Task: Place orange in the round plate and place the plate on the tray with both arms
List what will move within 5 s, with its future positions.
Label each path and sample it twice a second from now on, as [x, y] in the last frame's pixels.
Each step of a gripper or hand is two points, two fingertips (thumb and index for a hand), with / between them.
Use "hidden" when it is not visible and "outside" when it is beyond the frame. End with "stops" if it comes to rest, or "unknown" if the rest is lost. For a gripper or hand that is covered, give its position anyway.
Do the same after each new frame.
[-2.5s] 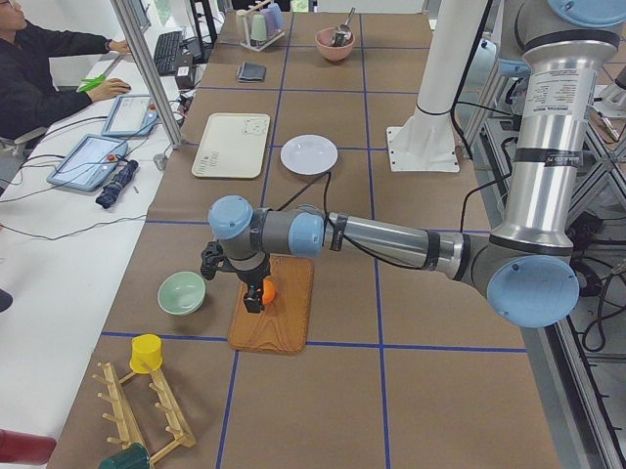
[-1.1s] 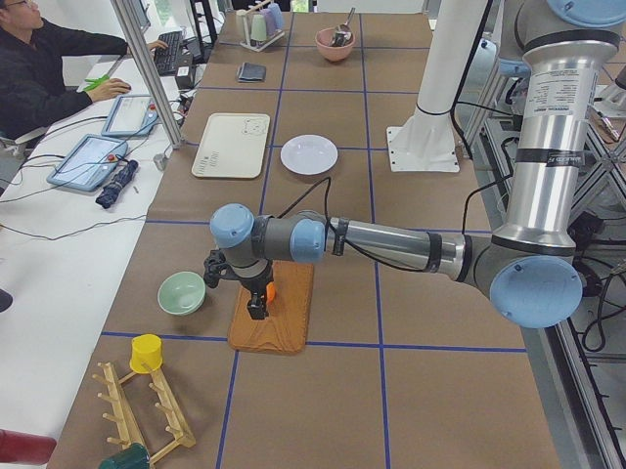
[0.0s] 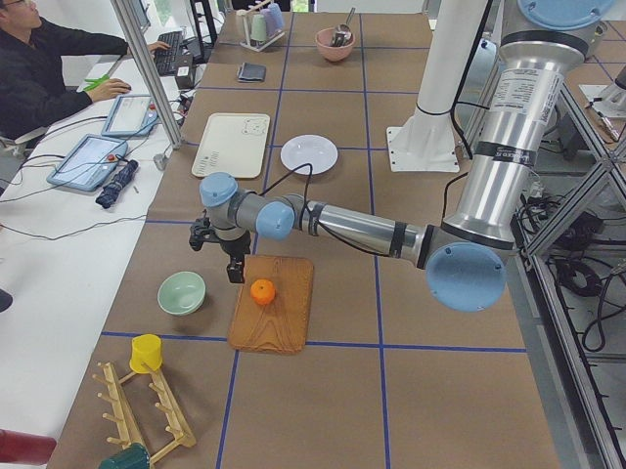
orange: [263, 291] [263, 291] [263, 291] [263, 291] [263, 291] [263, 291] [264, 289] [266, 285] [265, 273] [257, 237] [284, 189]
human hand on the left: [119, 81]/[131, 87] [119, 81]/[131, 87] [119, 81]/[131, 87] [119, 81]/[132, 87] [119, 81]/[132, 87] [119, 81]/[132, 87] [119, 81]/[132, 87] [119, 81]/[131, 87] [119, 81]/[131, 87] [116, 80]/[127, 86] [104, 81]/[112, 86]
robot's left gripper: [241, 285]/[247, 258] [241, 296]/[247, 270] [247, 299]/[253, 273] [254, 301]/[260, 275] [256, 304]/[262, 279] [257, 305]/[263, 280] [257, 304]/[263, 279] [261, 306]/[266, 282] [267, 288]/[271, 268] [248, 236]/[250, 218] [275, 170]/[272, 156]

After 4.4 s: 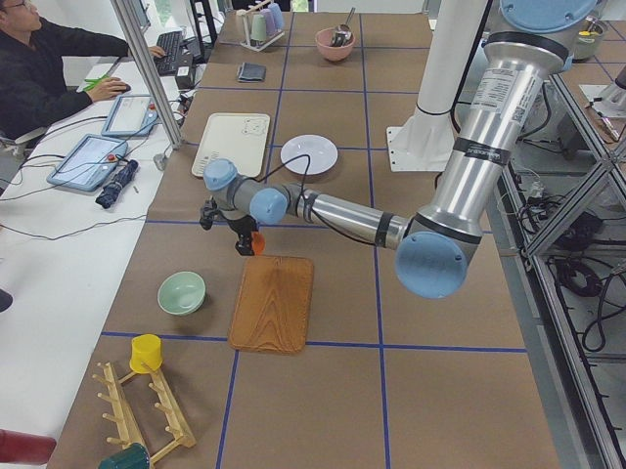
orange: [253, 243] [281, 195] [306, 149] stops
human hand on the left: [117, 80]/[129, 86] [106, 81]/[114, 86] [95, 82]/[100, 86] [90, 85]/[96, 89] stops
robot's left gripper: [249, 245]/[252, 226] [269, 177]/[267, 162] [308, 156]/[304, 143] [313, 157]/[310, 145] [306, 158]/[302, 140] [286, 168]/[285, 149] [263, 193]/[264, 173] [245, 206]/[251, 186] [238, 217]/[244, 197] [234, 225]/[240, 206] [233, 231]/[238, 212]
robot's right gripper: outside outside outside outside outside [296, 10]/[300, 5] [296, 43]/[300, 41] [291, 68]/[296, 69] [297, 90]/[301, 93] [305, 108]/[308, 112] [304, 117]/[308, 122]

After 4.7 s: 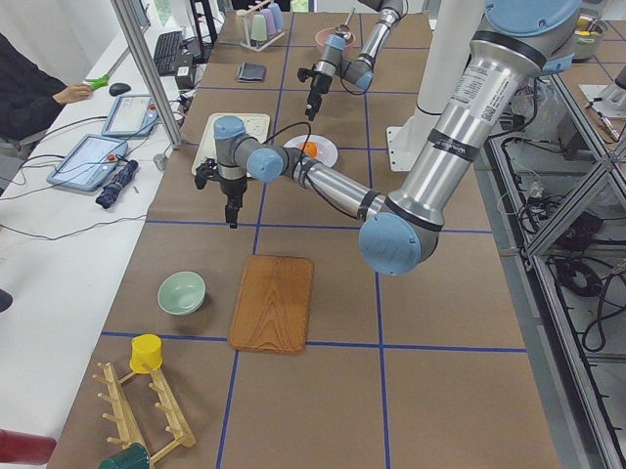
robot's left gripper: [234, 227]/[240, 208] [231, 233]/[237, 214] [227, 235]/[233, 215] [224, 237]/[229, 217] stops
robot's right gripper: [306, 112]/[309, 117] [304, 119]/[308, 124] [303, 124]/[308, 128] [305, 128]/[310, 131] [307, 131]/[312, 134] [306, 134]/[312, 138] [306, 136]/[312, 139] [306, 136]/[312, 140] [306, 138]/[311, 141] stops

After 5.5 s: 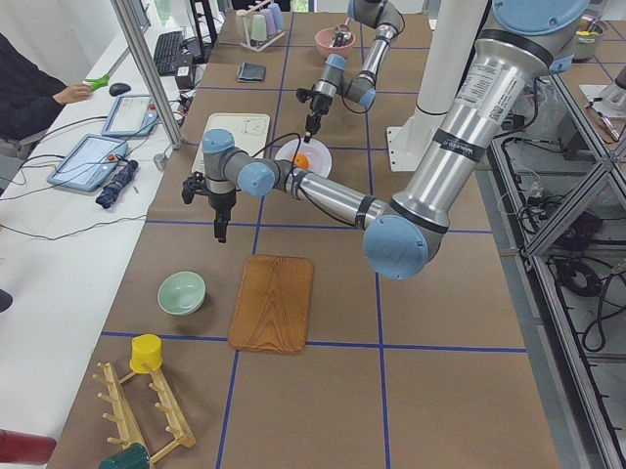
orange: [299, 162] [295, 164] [274, 153] [243, 134] [228, 134] [221, 142] [224, 143] stops
round white plate: [302, 160] [299, 157] [280, 145] [251, 128] [236, 128] [228, 137] [231, 138] [235, 140] stops
robot's left gripper: [223, 242]/[228, 221] [223, 243]/[228, 223] [223, 244]/[228, 224] [222, 245]/[227, 225] [221, 247]/[226, 227] [219, 250]/[225, 231] [216, 251]/[222, 231] [216, 250]/[222, 231] [214, 248]/[220, 228] [215, 249]/[222, 229] [219, 262]/[228, 238]
robot's right gripper: [305, 139]/[305, 140] [302, 134]/[303, 135] [292, 123]/[293, 123] [265, 104]/[265, 105] [242, 103]/[242, 104] [241, 116]/[242, 117] [250, 124]/[251, 124] [250, 112]/[258, 115] [260, 100]/[271, 96] [265, 58]/[272, 51] [287, 24]/[287, 13]

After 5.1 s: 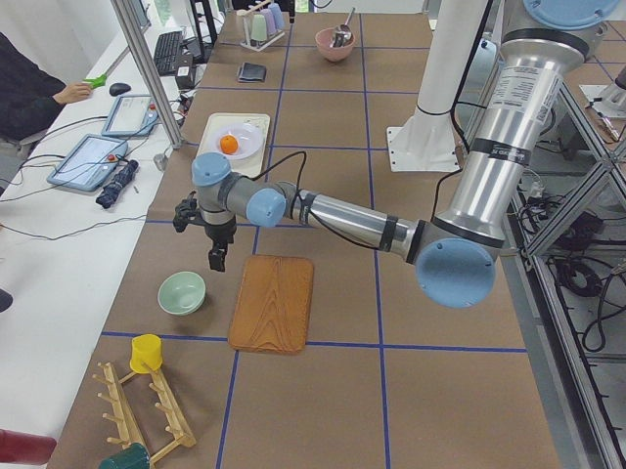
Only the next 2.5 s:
robot's left gripper: [222, 271]/[230, 245] [241, 312]/[250, 280] [257, 338]/[267, 304] [259, 345]/[269, 310] [257, 350]/[267, 315] [257, 352]/[267, 318]
robot's right gripper: [292, 17]/[291, 6] [309, 6]/outside [313, 3]/outside stops

